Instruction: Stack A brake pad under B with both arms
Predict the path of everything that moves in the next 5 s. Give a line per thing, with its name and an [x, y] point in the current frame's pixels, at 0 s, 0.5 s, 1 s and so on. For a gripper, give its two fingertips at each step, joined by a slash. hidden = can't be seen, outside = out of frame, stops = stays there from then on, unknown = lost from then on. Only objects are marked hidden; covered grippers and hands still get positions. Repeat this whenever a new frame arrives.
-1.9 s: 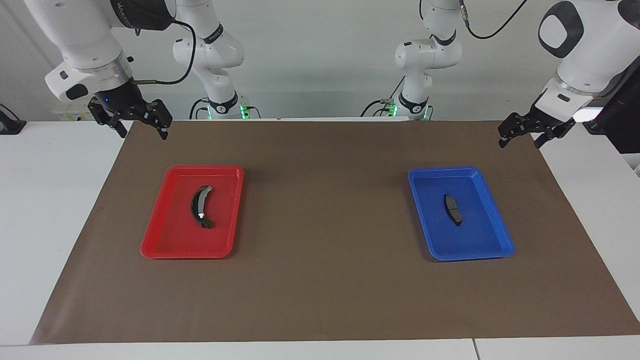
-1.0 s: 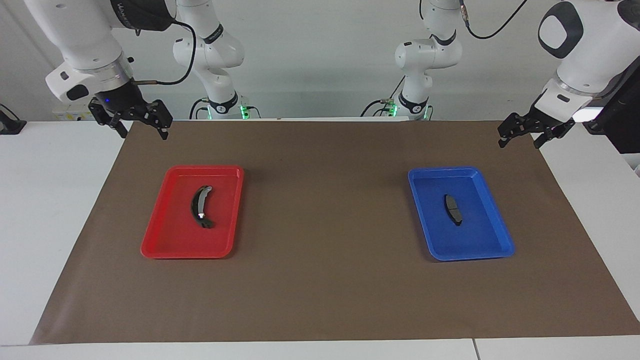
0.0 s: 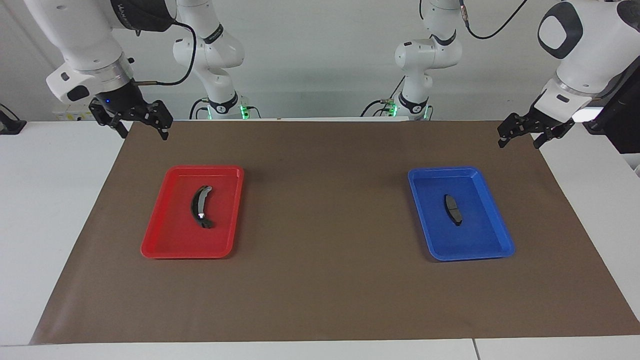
small flat dark brake pad: [453, 209] [453, 209] [453, 209] [453, 209] [453, 209] [451, 211] [402, 213] [362, 214] [340, 215] stops
robot's left gripper: [504, 144]/[537, 145] [504, 147]/[537, 147] [489, 168]/[521, 169] [457, 197]/[485, 198] [444, 206]/[469, 207] [452, 207]/[462, 207] [395, 207]/[406, 207] [339, 211]/[349, 211] [327, 212]/[350, 211] [378, 207]/[407, 205] [457, 186]/[488, 184]
robot's right gripper: [126, 135]/[164, 137] [126, 135]/[164, 137] [126, 135]/[164, 137] [126, 135]/[164, 137] [126, 135]/[164, 137] [126, 135]/[164, 137] [130, 146]/[167, 148] [161, 179]/[192, 178] [182, 207]/[210, 204] stops

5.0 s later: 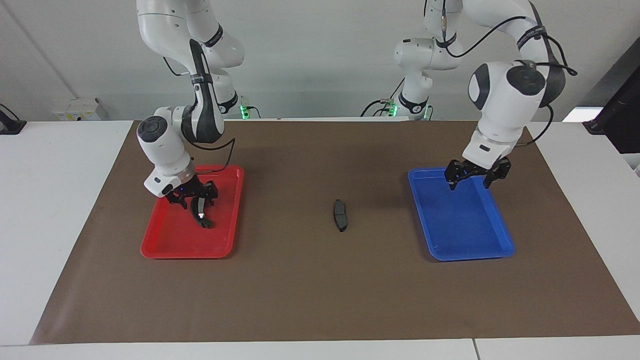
curved black and grey brake shoe: [202, 206] [203, 206] [213, 207] [272, 202] [322, 209] [337, 209] [338, 211] stops
robot's left gripper: [452, 188]/[484, 186] [489, 163]/[522, 160] [504, 148]/[536, 146] [504, 140]/[537, 138] stops
robot's right gripper: [186, 207]/[211, 204] [195, 207]/[207, 206] [207, 206]/[220, 205] [268, 200]/[281, 199] [312, 207]/[325, 207] [324, 206]/[336, 205] [326, 211]/[338, 210] stops

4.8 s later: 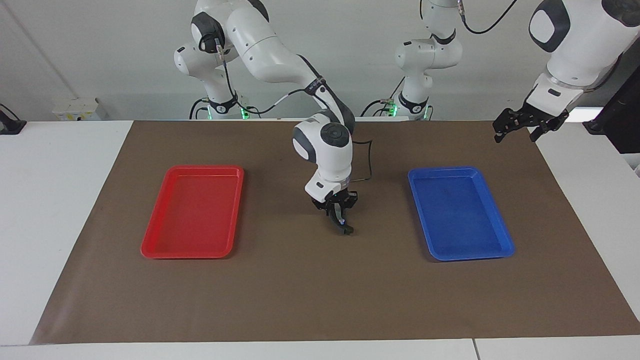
robot's right gripper: [328, 214]/[340, 214] [322, 213]/[343, 213] [303, 211]/[331, 213] [216, 206]/[248, 212] [148, 167]/[183, 173] [133, 131]/[169, 136] [140, 131]/[175, 135] stops

